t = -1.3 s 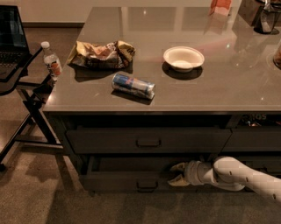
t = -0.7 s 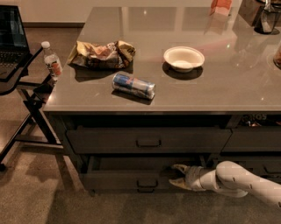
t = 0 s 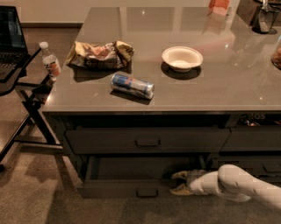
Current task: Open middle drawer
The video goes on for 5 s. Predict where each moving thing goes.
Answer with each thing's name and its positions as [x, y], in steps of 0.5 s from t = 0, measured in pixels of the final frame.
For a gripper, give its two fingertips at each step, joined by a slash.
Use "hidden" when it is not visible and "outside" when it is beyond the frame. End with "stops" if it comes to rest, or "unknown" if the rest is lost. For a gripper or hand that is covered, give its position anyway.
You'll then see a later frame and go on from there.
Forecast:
dark gray drawer: [144, 172] [145, 173] [145, 175] [145, 174] [145, 174] [145, 173] [144, 175] [145, 177] [145, 180] [145, 183] [145, 184]
robot gripper: [171, 177]/[170, 191] [172, 179]/[170, 193] [173, 181]/[171, 195] [173, 181]/[171, 195] [173, 180]/[171, 194] [176, 175]/[172, 193] [178, 180]/[176, 194] [178, 184]/[177, 199] [179, 188]/[177, 202] [180, 194]/[179, 209] [181, 195]/[180, 210]

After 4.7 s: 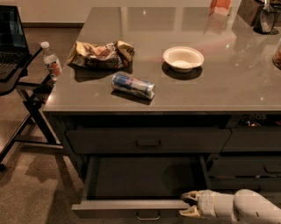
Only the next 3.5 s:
dark gray drawer: [145, 185] [145, 184] [145, 183] [145, 183] [145, 187] [145, 190] stops
robot gripper: [181, 196]/[179, 212] [182, 194]/[180, 209] [182, 192]/[180, 207] [183, 193]/[181, 208] [184, 199]/[182, 215] [184, 204]/[183, 220] stops

